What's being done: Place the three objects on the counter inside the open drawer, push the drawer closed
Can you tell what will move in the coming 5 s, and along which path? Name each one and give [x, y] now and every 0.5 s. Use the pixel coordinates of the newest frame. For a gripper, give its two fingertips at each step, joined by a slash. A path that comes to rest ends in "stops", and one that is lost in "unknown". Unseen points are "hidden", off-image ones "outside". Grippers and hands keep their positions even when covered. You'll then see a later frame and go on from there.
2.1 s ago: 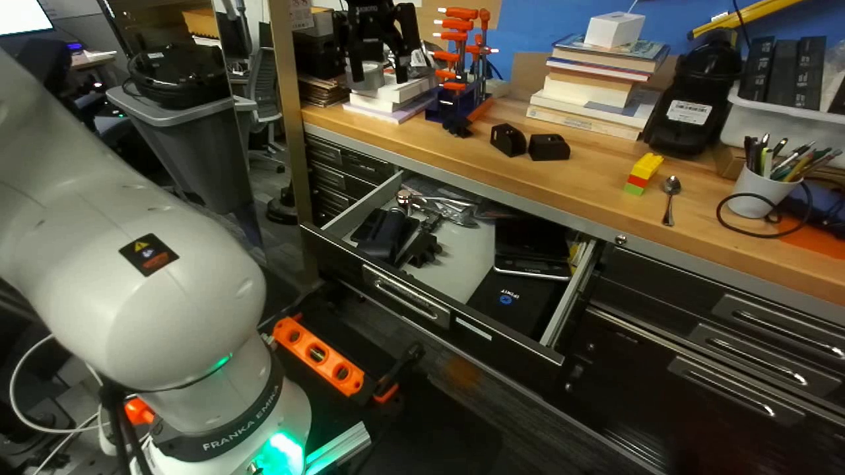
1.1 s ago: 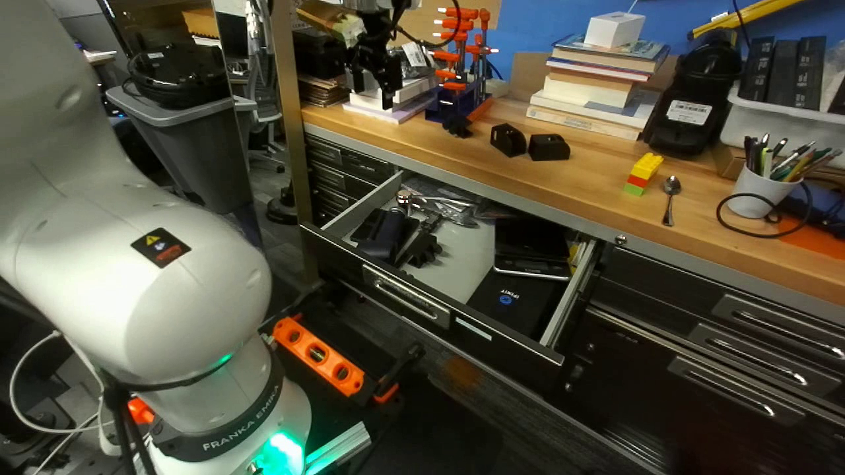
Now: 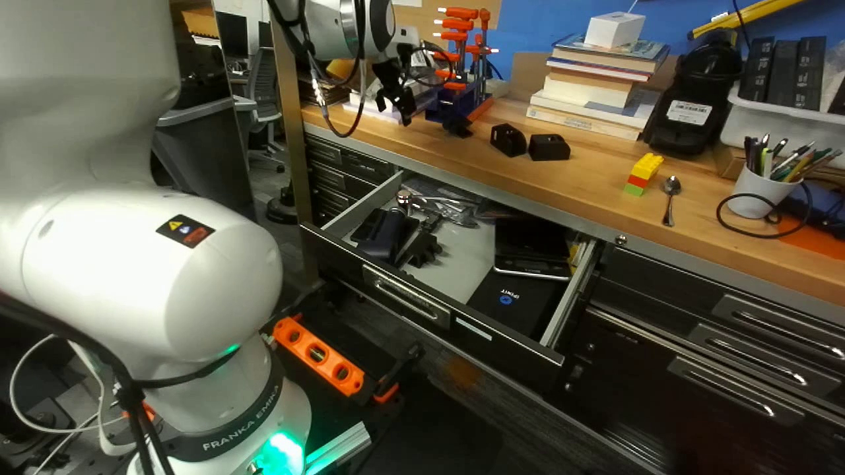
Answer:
black plastic bracket: [457, 125] [457, 125] [457, 125] [457, 125] [457, 125] [457, 125] [457, 124] [461, 126] [496, 137] [481, 167] [465, 197]
black angular block: [508, 139] [508, 139] [508, 139] [508, 139] [508, 139] [508, 139] [508, 139] [509, 139] [523, 150] [530, 155] [538, 160]
gripper: [406, 123]/[383, 110] [433, 133]/[411, 126] [436, 127]/[416, 122] [448, 137]/[429, 130] [457, 136]/[440, 126] [459, 135]/[442, 125] [455, 134]/[446, 128] [456, 134]/[448, 129] [496, 149]/[487, 143] [503, 163]/[492, 157] [467, 188]/[453, 179]

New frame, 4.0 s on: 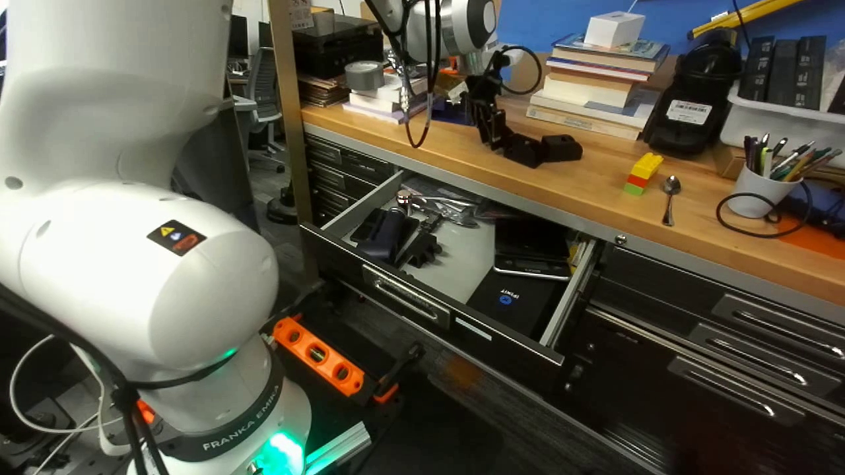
black plastic bracket: [496, 137] [481, 167] [465, 197] [452, 228] [445, 264] [443, 277] stops
black angular block: [523, 150] [530, 155] [538, 160] [544, 164] stops
gripper: [496, 149]/[487, 143] [503, 163]/[492, 157] [467, 188]/[453, 179] [444, 240]/[432, 229] [437, 276]/[427, 263] [438, 289]/[423, 265] [454, 234]/[436, 211] [478, 163]/[462, 140] [505, 153]/[490, 132] [534, 159]/[520, 140] [544, 168]/[531, 149]

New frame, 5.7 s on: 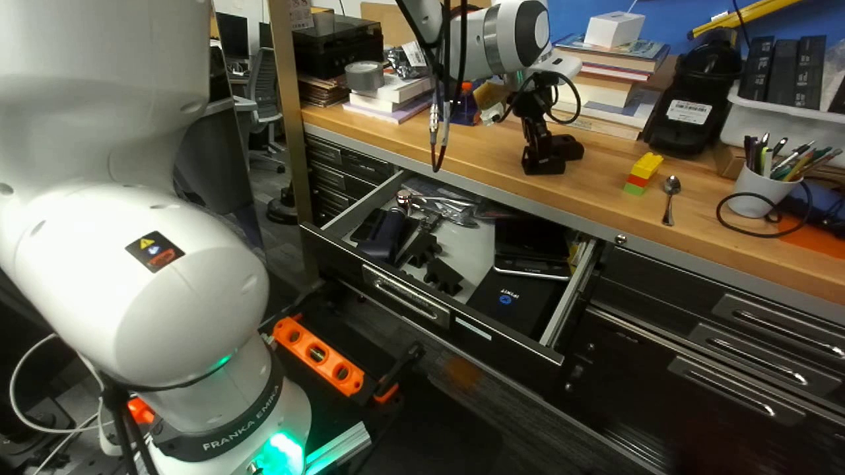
black angular block: [543, 161] [534, 167] [483, 181] [436, 208] [417, 215] [420, 207] [438, 211] [457, 224] [459, 234] stops
gripper: [544, 169]/[538, 161] [537, 176]/[531, 168] [487, 191]/[479, 181] [438, 222]/[427, 211] [414, 231]/[403, 221] [420, 212]/[410, 202] [440, 220]/[431, 210] [461, 234]/[452, 222] [468, 225]/[453, 206] [462, 177]/[442, 162] [487, 130]/[466, 116]

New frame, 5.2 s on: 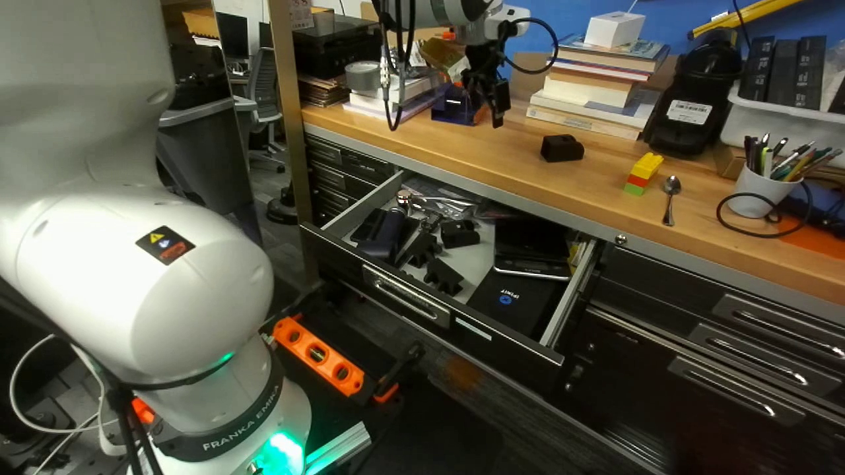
gripper: [498, 125]/[476, 111] [526, 140]/[507, 125] [551, 125]/[532, 111] [570, 131]/[551, 121] [571, 159]/[554, 147] [564, 170]/[550, 155] [566, 162]/[553, 144] [572, 161]/[561, 142] [570, 164]/[562, 144] [569, 160]/[563, 139] [569, 157]/[568, 134]

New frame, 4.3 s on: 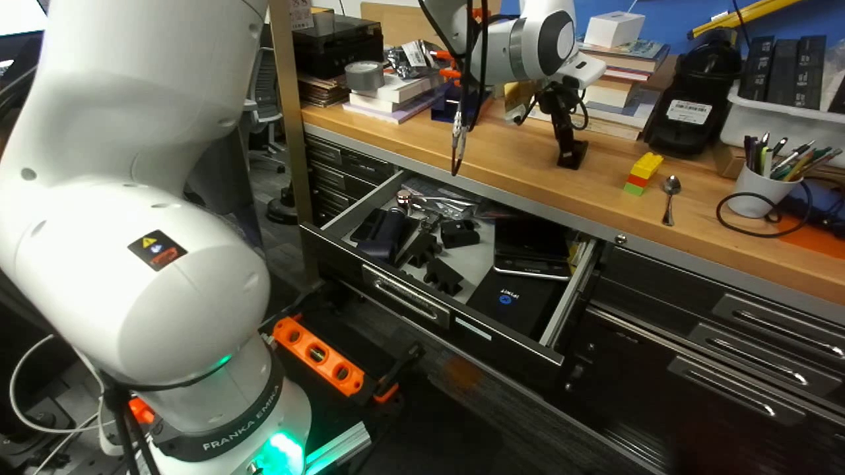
black angular block: [572, 153] [573, 152] [574, 151] [574, 151] [573, 153] [571, 156] [549, 164] [486, 185] [449, 208] [450, 225] [458, 238]
gripper: [569, 162]/[562, 142] [568, 158]/[565, 136] [572, 156]/[574, 132] [577, 158]/[583, 133] [583, 152]/[586, 137] [583, 151]/[584, 138] [557, 169]/[554, 161] [492, 190]/[484, 181] [443, 221]/[433, 210] [446, 241]/[440, 228] [463, 243]/[458, 229]

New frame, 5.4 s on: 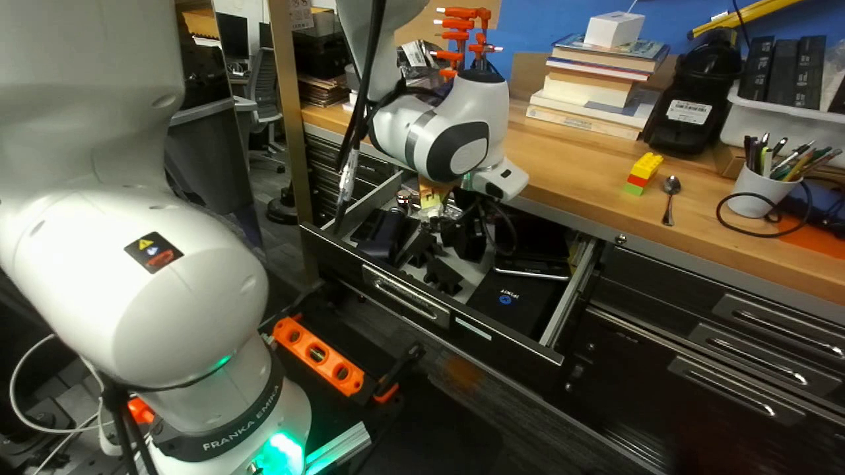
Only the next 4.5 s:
gripper: [473, 255]/[469, 238] [469, 263]/[463, 235] [471, 253]/[464, 229] [463, 247]/[466, 225] [427, 259]/[448, 239] [398, 253]/[427, 234] [390, 261]/[420, 243] [384, 281]/[414, 264] [388, 291]/[418, 273] [402, 283]/[432, 263]

